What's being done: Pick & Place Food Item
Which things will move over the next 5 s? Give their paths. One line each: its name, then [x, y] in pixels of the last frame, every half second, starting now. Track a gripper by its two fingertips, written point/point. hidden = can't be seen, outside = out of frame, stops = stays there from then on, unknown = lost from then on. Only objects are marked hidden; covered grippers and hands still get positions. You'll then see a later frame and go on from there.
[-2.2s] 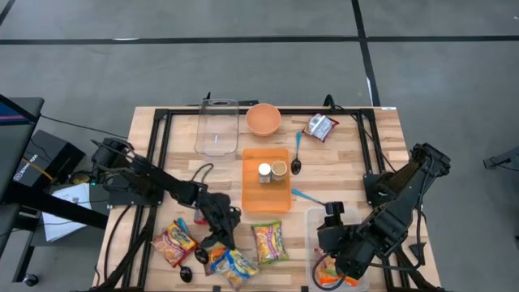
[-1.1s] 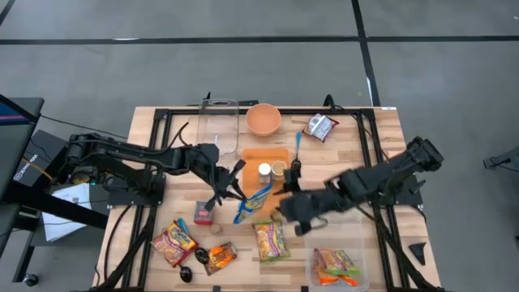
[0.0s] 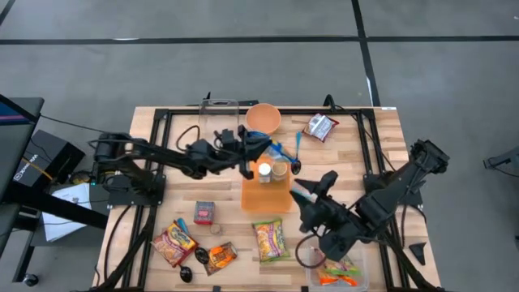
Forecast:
blue snack bag: [272, 148] [290, 154] [291, 161] [289, 161] [297, 175] [304, 188] [321, 207] [333, 223] [333, 237] [331, 243] [331, 244]
robot's left gripper: [273, 141]/[273, 141] [292, 151]/[292, 151] [291, 159]/[291, 159] [291, 159]/[291, 159] [294, 156]/[295, 159] [290, 161]/[290, 174] [257, 160]/[256, 173] [237, 161]/[236, 172] [236, 165]/[235, 177] stops
robot's right gripper: [290, 189]/[295, 178] [293, 171]/[300, 162] [294, 169]/[302, 160] [297, 165]/[298, 165] [304, 169]/[304, 169] [313, 180]/[313, 180] [331, 205]/[331, 205] [343, 224]/[343, 224] [345, 235]/[345, 235] [343, 246]/[343, 246] [340, 243]/[340, 238]

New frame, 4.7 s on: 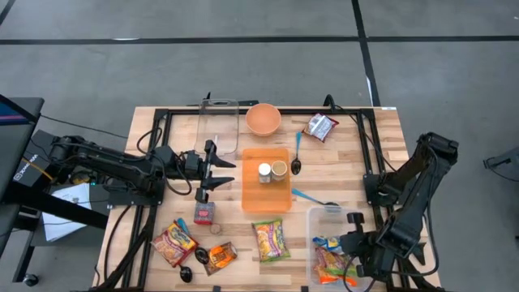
robot's left gripper: [236, 166]/[235, 177] [236, 166]/[235, 177] [236, 167]/[235, 179] [236, 168]/[234, 180] [236, 168]/[234, 180] [236, 168]/[234, 180] [237, 169]/[235, 180] [235, 165]/[233, 176] [224, 137]/[226, 148] stops
robot's right gripper: [342, 246]/[342, 245] [337, 239]/[337, 234] [316, 229]/[316, 228] [311, 233]/[311, 233] [310, 236]/[310, 236] [310, 221]/[310, 221] [316, 184]/[316, 184] [323, 149]/[327, 146] [299, 147]/[306, 145] [293, 152]/[301, 152] [294, 154]/[302, 154]

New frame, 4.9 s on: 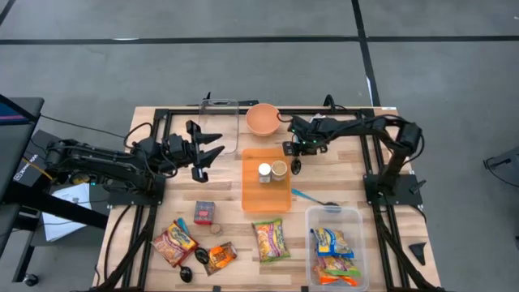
black spoon with blue handle: [297, 154] [301, 154] [295, 155] [291, 154] [298, 149] [290, 143] [274, 145] [265, 147] [259, 146] [255, 141] [241, 131]
robot's left gripper: [223, 135]/[225, 146] [223, 135]/[225, 146] [223, 135]/[225, 146] [224, 136]/[226, 147] [225, 137]/[227, 148] [227, 136]/[230, 146] [257, 141]/[260, 151] [258, 137]/[262, 146] [259, 140]/[260, 141] [259, 139]/[259, 140] [247, 124]/[247, 124]
robot's right gripper: [294, 154]/[301, 154] [298, 155]/[301, 155] [296, 158]/[296, 158] [297, 149]/[297, 149] [298, 157]/[298, 157] [288, 147]/[288, 147] [274, 147]/[274, 147] [266, 151]/[266, 151] [265, 151]/[265, 150] [264, 152]/[267, 149] [272, 150]/[275, 147]

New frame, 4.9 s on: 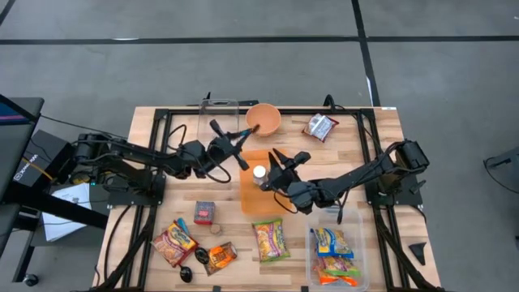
black spoon with blue handle: [244, 132] [228, 124] [216, 118] hidden hidden hidden hidden hidden [222, 133] stops
robot's left gripper: [252, 129]/[252, 129] [234, 116]/[234, 116] [226, 114]/[226, 114] [220, 114]/[220, 114] [219, 117]/[219, 118] [222, 120]/[222, 121] [220, 118]/[223, 124] [220, 117]/[226, 127] [222, 117]/[228, 130] [218, 123]/[222, 138] [217, 128]/[221, 144]

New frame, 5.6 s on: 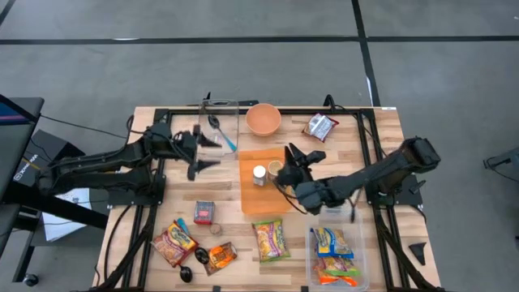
red and yellow snack bag: [174, 243] [174, 243] [174, 243] [174, 243] [174, 243] [174, 243] [175, 242] [185, 238] [210, 232] [234, 226] [271, 203]
robot's left gripper: [223, 148]/[221, 163] [220, 190]/[215, 207] [203, 235]/[200, 249] [192, 249]/[193, 264] [199, 244]/[199, 259] [195, 235]/[195, 250] [191, 237]/[191, 244] [196, 237]/[196, 237] [205, 241]/[205, 241] [238, 227]/[237, 227] [269, 209]/[269, 210]
robot's right gripper: [287, 146]/[290, 143] [319, 157]/[323, 153] [321, 156]/[325, 152] [321, 156]/[325, 152] [321, 156]/[325, 152] [321, 156]/[325, 152] [321, 156]/[325, 152] [321, 156]/[325, 152] [321, 156]/[325, 152] [322, 156]/[326, 152] [331, 148]/[335, 144]

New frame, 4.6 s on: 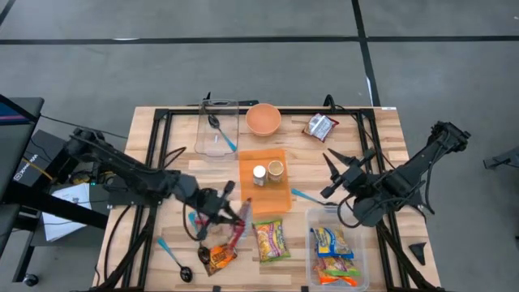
red and yellow snack bag: [239, 225] [276, 195] [288, 146] [287, 117] [294, 130] [298, 135] [301, 140] [303, 141] [308, 151] [318, 181] [327, 215]
robot's left gripper: [245, 224]/[244, 225] [277, 208]/[277, 209] [283, 129]/[283, 129] [279, 108]/[279, 109] [291, 121]/[291, 121] [294, 130]/[295, 130] [301, 135]/[301, 135] [302, 138]/[302, 139] [285, 130]/[287, 136] [243, 134]/[245, 144] [233, 141]/[234, 150]
robot's right gripper: [323, 153]/[328, 150] [331, 147]/[335, 144] [333, 160]/[337, 155] [320, 151]/[327, 145] [310, 153]/[324, 142] [304, 152]/[318, 141] [302, 154]/[313, 144] [308, 149]/[308, 148] [322, 153]/[322, 153] [329, 189]/[329, 189] [338, 216]/[338, 216]

